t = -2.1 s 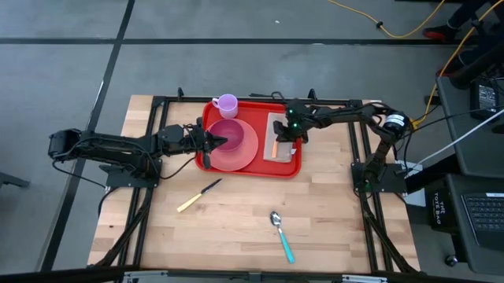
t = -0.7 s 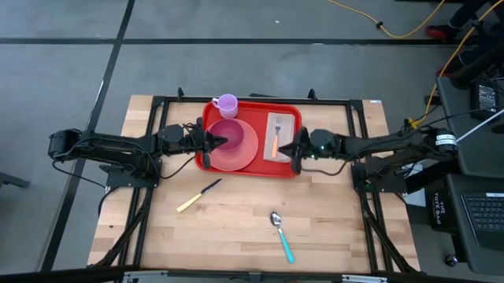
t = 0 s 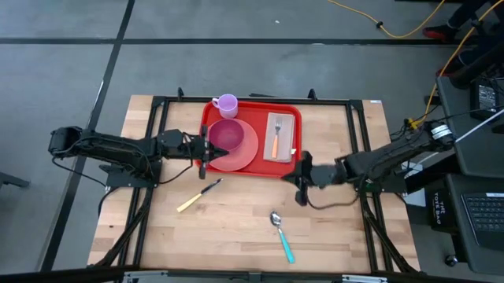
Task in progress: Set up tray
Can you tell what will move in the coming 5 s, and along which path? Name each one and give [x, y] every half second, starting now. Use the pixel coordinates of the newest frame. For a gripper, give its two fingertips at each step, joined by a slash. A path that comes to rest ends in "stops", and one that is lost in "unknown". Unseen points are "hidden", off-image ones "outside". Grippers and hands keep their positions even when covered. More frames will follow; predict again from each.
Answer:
robot's right gripper: [281, 179]/[281, 179] [285, 211]/[285, 211] [281, 242]/[281, 242] [286, 245]/[286, 244] [281, 241]/[285, 236] [278, 243]/[287, 233] [280, 245]/[289, 236] [281, 246]/[290, 238] [281, 246]/[288, 240] [280, 246]/[286, 241] [280, 242]/[283, 240]

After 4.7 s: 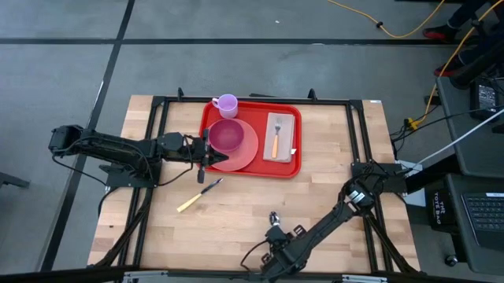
teal-handled spoon: [281, 236] [279, 233] [277, 225] [273, 220] [272, 223] [272, 211] [270, 200] [266, 171] [263, 149] [264, 138] [268, 129]
robot's left gripper: [229, 158]/[229, 158] [229, 158]/[229, 158] [229, 158]/[229, 158] [229, 158]/[229, 159] [228, 160]/[228, 160] [228, 160]/[228, 160] [228, 160]/[228, 161] [227, 161]/[227, 162] [227, 160]/[227, 160] [226, 147]/[226, 147] [225, 141]/[225, 141]
robot's right gripper: [279, 245]/[285, 241] [281, 241]/[283, 239] [284, 230]/[286, 227] [279, 219]/[281, 217] [274, 226]/[275, 223] [271, 213]/[273, 210] [268, 200]/[269, 197] [264, 172]/[266, 170] [261, 154]/[263, 152] [263, 141]/[265, 140] [268, 134]/[271, 133]

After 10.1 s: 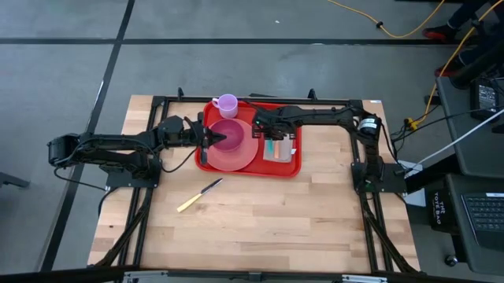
robot's right gripper: [268, 137]/[271, 137] [268, 139]/[271, 139] [270, 140]/[272, 141] [268, 141]/[271, 142] [266, 142]/[272, 143] [264, 138]/[270, 138] [269, 126]/[275, 124] [267, 130]/[271, 125] [269, 139]/[272, 134] [273, 157]/[274, 150] [272, 161]/[272, 153]

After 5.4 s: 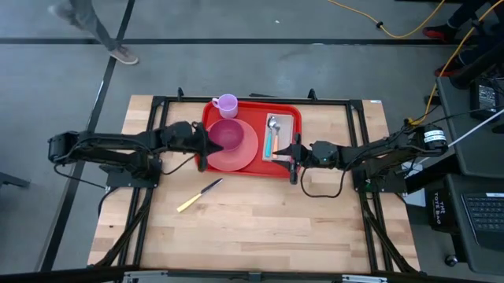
robot's left gripper: [223, 148]/[223, 148] [212, 168]/[212, 168] [196, 180]/[196, 180] [192, 185]/[192, 185] [190, 187]/[191, 188] [188, 187]/[191, 193] [188, 189]/[192, 196] [190, 196]/[193, 203] [196, 197]/[198, 204] stops

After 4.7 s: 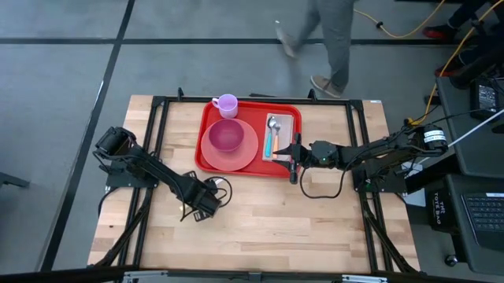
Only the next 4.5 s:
yellow-handled knife: [198, 196] [199, 196] [203, 192] [208, 188] [216, 175] [232, 154] [249, 136] [262, 128] [267, 128] [267, 132]
robot's left gripper: [198, 194]/[200, 200] [199, 197]/[202, 203] [200, 201]/[201, 202] [201, 198]/[201, 200] [209, 176]/[210, 177] [232, 157]/[232, 159] [250, 137]/[250, 138] [265, 127]/[266, 128] [267, 130]/[268, 132] [267, 131]/[268, 132]
robot's right gripper: [272, 160]/[273, 153] [272, 160]/[273, 153] [272, 161]/[273, 153] [272, 161]/[273, 153] [271, 160]/[272, 153] [271, 165]/[272, 158] [268, 156]/[270, 148] [266, 144]/[269, 136] [265, 141]/[269, 134] [266, 139]/[269, 133]

